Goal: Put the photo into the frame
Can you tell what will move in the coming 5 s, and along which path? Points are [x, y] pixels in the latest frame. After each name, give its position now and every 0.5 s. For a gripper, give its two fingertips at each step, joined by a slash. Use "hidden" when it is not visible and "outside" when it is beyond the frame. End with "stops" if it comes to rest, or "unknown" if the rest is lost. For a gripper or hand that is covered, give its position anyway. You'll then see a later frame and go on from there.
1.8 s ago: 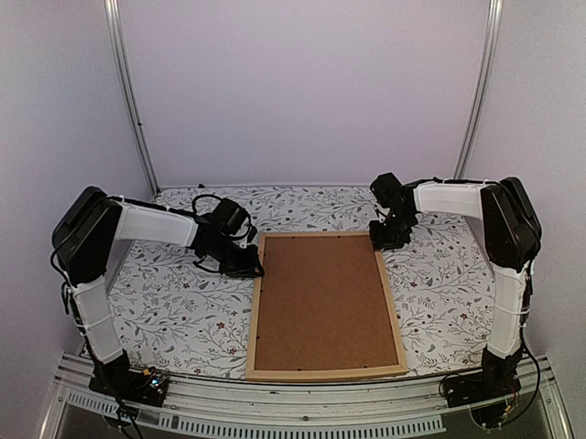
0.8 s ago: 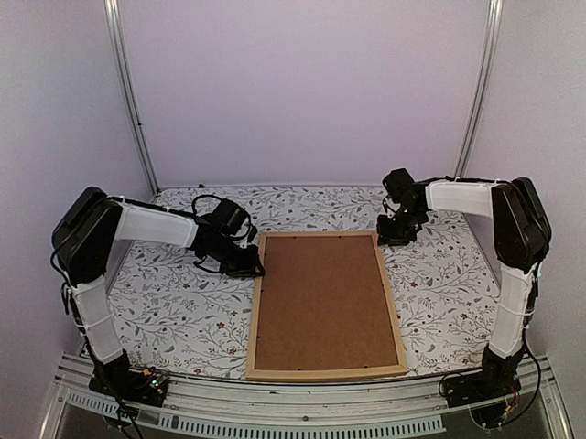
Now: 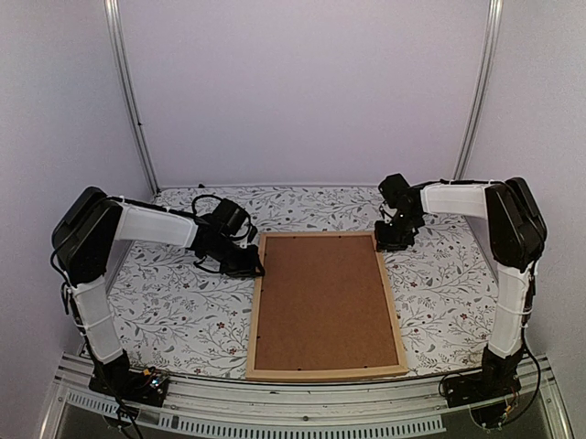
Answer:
robot's right gripper: [378, 249]/[388, 250] [376, 250]/[386, 250] [375, 250]/[385, 249] [374, 250]/[384, 250] [373, 251]/[383, 250] [373, 252]/[383, 250] [372, 252]/[381, 250] [359, 255]/[369, 254] [375, 252]/[386, 252] [390, 281]/[401, 281] [388, 285]/[399, 284]

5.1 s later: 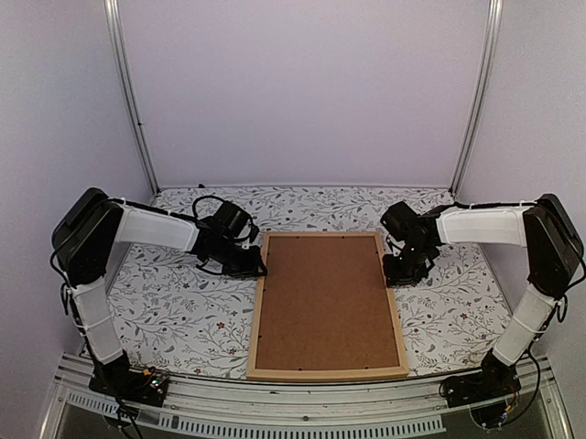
wooden picture frame with brown backing: [325, 305] [325, 305] [325, 305] [325, 305] [325, 305] [327, 303] [327, 302] [327, 302] [326, 298] [323, 287] [323, 287]
robot's right gripper: [387, 285]/[398, 284] [385, 286]/[397, 284] [372, 289]/[389, 285] [365, 291]/[395, 285] [384, 298]/[418, 291] [394, 314]/[427, 308] [390, 311]/[407, 310] [391, 311]/[400, 311] [390, 300]/[397, 300] [383, 278]/[393, 278] [390, 266]/[406, 265]

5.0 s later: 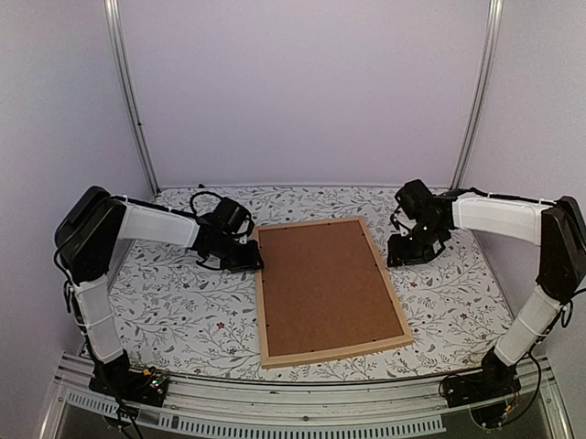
robot's right gripper: [388, 265]/[404, 263] [396, 292]/[412, 289] [395, 299]/[412, 296] [393, 301]/[417, 296] [395, 301]/[428, 294] [395, 300]/[427, 293] [392, 301]/[423, 294] [390, 303]/[421, 293] [378, 305]/[410, 294] [370, 277]/[402, 275] [383, 254]/[410, 256]

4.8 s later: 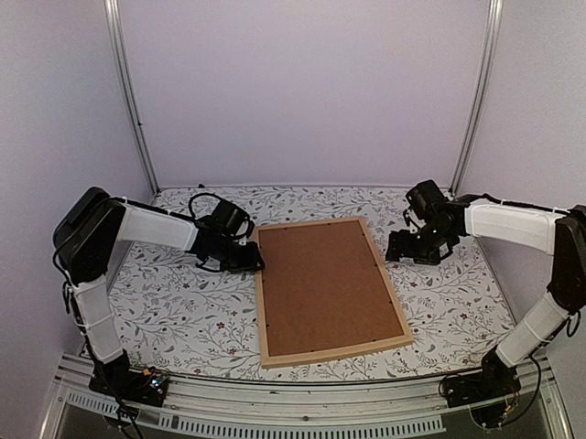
robot's right gripper: [386, 258]/[414, 261] [381, 257]/[407, 257] [377, 265]/[404, 262] [378, 265]/[404, 261] [378, 265]/[404, 261] [377, 261]/[404, 258] [376, 262]/[402, 259] [376, 264]/[402, 261] [372, 246]/[398, 248] [382, 275]/[405, 276] [385, 288]/[399, 289]

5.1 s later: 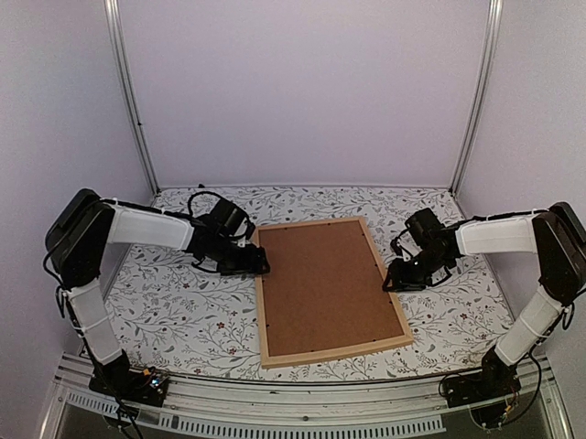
wooden picture frame with brown backing: [323, 287] [321, 285] [317, 280] [315, 278] [315, 278] [314, 276] [313, 275] [312, 274] [310, 273] [309, 270] [308, 264]
robot's left gripper: [246, 271]/[269, 270] [280, 258]/[304, 265] [347, 305]/[362, 328] [355, 327]/[362, 344] [355, 329]/[358, 336] [355, 328]/[356, 335] [350, 325]/[352, 331] [351, 318]/[353, 324] [347, 321]/[349, 327] [343, 307]/[352, 327] [326, 294]/[341, 326]
robot's right gripper: [385, 288]/[398, 288] [384, 283]/[390, 283] [376, 273]/[382, 274] [373, 273]/[383, 274] [381, 287]/[396, 289] [385, 295]/[402, 299] [386, 302]/[401, 309] [381, 301]/[391, 311] [384, 300]/[388, 306] [385, 294]/[389, 300] [384, 281]/[388, 287]

